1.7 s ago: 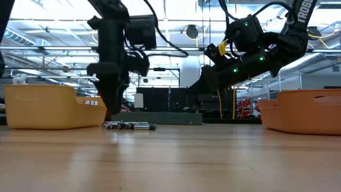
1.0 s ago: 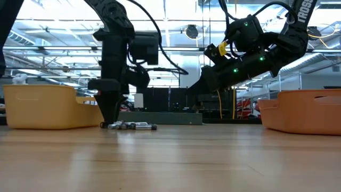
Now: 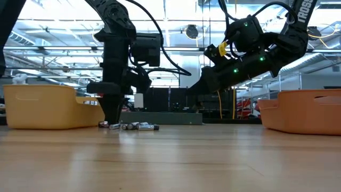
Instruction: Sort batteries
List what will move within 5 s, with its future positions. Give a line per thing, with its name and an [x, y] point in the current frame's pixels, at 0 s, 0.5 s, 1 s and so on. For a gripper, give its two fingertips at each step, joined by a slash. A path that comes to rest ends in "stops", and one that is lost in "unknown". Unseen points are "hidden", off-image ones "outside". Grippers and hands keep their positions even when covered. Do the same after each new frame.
silver and black battery: [115, 126] [115, 126] [115, 126] [115, 126] [115, 126] [115, 126] [115, 126] [115, 126] [104, 126] [92, 126] [90, 126]
silver and black battery: [127, 126] [127, 126] [127, 126] [127, 126] [127, 126] [127, 126] [127, 126] [127, 126] [114, 126] [100, 125] [97, 125]
silver and black battery: [133, 126] [133, 126] [133, 126] [133, 126] [133, 126] [133, 126] [133, 126] [133, 126] [125, 117] [97, 90] hidden
robot's left gripper: [114, 126]/[113, 127] [94, 89]/[93, 89] [93, 86]/[92, 88] [133, 103]/[131, 104] [134, 114]/[129, 117] [139, 113]/[132, 116] [139, 124]/[132, 128] [133, 131]/[127, 135] [127, 122]/[120, 127] [100, 84]/[98, 85] [90, 83]/[86, 89]
robot's right gripper: [185, 93]/[188, 92] [186, 93]/[188, 93] [185, 92]/[188, 92] [184, 91]/[187, 91] [182, 90]/[186, 90] [182, 88]/[186, 90] stops

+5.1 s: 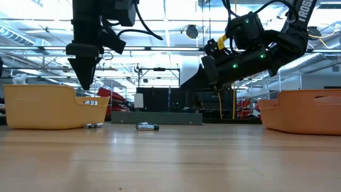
silver and black battery: [142, 126] [142, 126] [141, 126] [135, 126] [131, 126] hidden hidden hidden hidden hidden hidden
robot's left gripper: [90, 83]/[87, 89] [118, 92]/[118, 94] [144, 106]/[152, 106] [140, 124]/[145, 128] [133, 134]/[133, 135] [107, 93]/[107, 93] [93, 94]/[94, 97] [136, 101]/[137, 102] [146, 113]/[146, 113] [144, 124]/[143, 126] [144, 125]/[144, 125]
robot's right gripper: [181, 86]/[185, 88] [181, 86]/[185, 88] [181, 88]/[186, 89] [188, 81]/[192, 82] stops

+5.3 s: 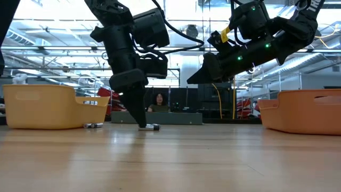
silver and black battery: [148, 127] [150, 128] [152, 128] [154, 128] [155, 128] [155, 128] [157, 128] stops
slim silver battery: [151, 126] [151, 126] [151, 126] [151, 126] [151, 126] [153, 126] [161, 126] [170, 126] [178, 126] [186, 125] [192, 125]
silver and black battery: [148, 126] [148, 126] [148, 126] [148, 126] [149, 126] [150, 126] [157, 126] [164, 126] [171, 126] [178, 125] [184, 125]
robot's left gripper: [144, 125]/[143, 126] [143, 125]/[143, 126] [140, 131]/[140, 133] [142, 133]/[144, 137] [143, 131]/[147, 135] [145, 129]/[148, 133] [144, 132]/[144, 132] [134, 111]/[134, 111] [121, 98]/[121, 98] [104, 75]/[104, 75] [137, 92]/[141, 92]
robot's right gripper: [187, 81]/[192, 81] [187, 81]/[192, 81] [187, 81]/[192, 81] [187, 81]/[192, 81] [187, 81]/[192, 81] [187, 81]/[192, 81] [194, 87]/[199, 88] [191, 70]/[194, 70] [186, 91]/[188, 91] [183, 88]/[184, 88] [193, 100]/[195, 99]

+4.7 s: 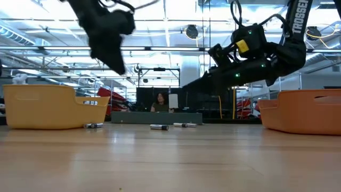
slim silver battery: [189, 125] [194, 125] [199, 125] [200, 125] [201, 125] [201, 126] [201, 126] [201, 126] [187, 111] [166, 86] [154, 85]
silver and black battery: [180, 125] [186, 125] [191, 124] [192, 124] [184, 124] [177, 125] [172, 125] [168, 125] stops
robot's left gripper: [122, 75]/[124, 74] [152, 91]/[155, 91] [149, 98]/[152, 100] [142, 106]/[144, 107] [150, 104]/[153, 105] [154, 103]/[156, 104] [155, 113]/[155, 115] [156, 109]/[158, 111] [157, 100]/[160, 106] [153, 84]/[155, 90] [156, 76]/[155, 86]
robot's right gripper: [183, 87]/[184, 86] [194, 107]/[195, 106] [205, 119]/[206, 118] [196, 128]/[197, 126] [192, 123]/[193, 121] [199, 129]/[199, 126] [205, 133]/[205, 132] [200, 126]/[200, 126] [185, 110]/[185, 110] [165, 85]/[165, 85] [160, 79]/[160, 79]

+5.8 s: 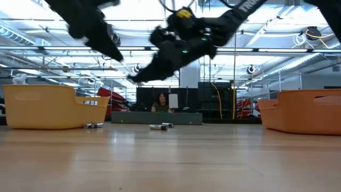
silver and black battery: [168, 125] [168, 125] [168, 125] [168, 125] [168, 125] [172, 125] [173, 125] [172, 101] [169, 71] [168, 66] [167, 67]
robot's left gripper: [123, 57]/[124, 59] [92, 34]/[93, 30] [89, 37]/[89, 33] [89, 41]/[90, 38] [93, 51]/[96, 50] [100, 51]/[101, 48] [116, 72]/[117, 73] [140, 92]/[142, 93] [163, 76]/[166, 73] [174, 69]/[178, 65] [175, 70]/[176, 70]
robot's right gripper: [135, 79]/[135, 79] [94, 74]/[94, 74] [83, 84]/[86, 85] [128, 84]/[128, 86] [162, 117]/[164, 116] [169, 130]/[171, 128] [172, 132]/[172, 132] [162, 102]/[162, 102] [166, 61]/[166, 61] [165, 56]/[165, 56] [165, 64]/[165, 64]

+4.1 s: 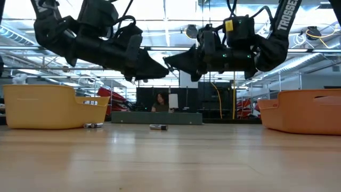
silver and black battery: [159, 127] [159, 127] [159, 127] [159, 127] [159, 127] [159, 127] [159, 127] [159, 127] [157, 127] [154, 126] [150, 125]
silver and black battery: [168, 65] [168, 66] [167, 67] [147, 81] [100, 85] hidden hidden hidden hidden hidden hidden
robot's left gripper: [166, 74]/[169, 71] [175, 68]/[178, 66] [174, 73]/[174, 72] [157, 76]/[158, 75] [90, 93]/[93, 91] [83, 95]/[87, 92] [134, 82]/[136, 79] [155, 112]/[154, 112] [158, 128]/[156, 129] [142, 112]/[142, 112] [137, 86]/[138, 86]
robot's right gripper: [166, 59]/[166, 59] [165, 58]/[165, 58] [165, 68]/[166, 69] [174, 91]/[175, 95] [178, 92]/[178, 94] [178, 94]/[179, 95] [182, 101]/[181, 101] [184, 105]/[183, 105] [184, 105]/[183, 105] [185, 108]/[184, 107] [182, 102]/[182, 102]

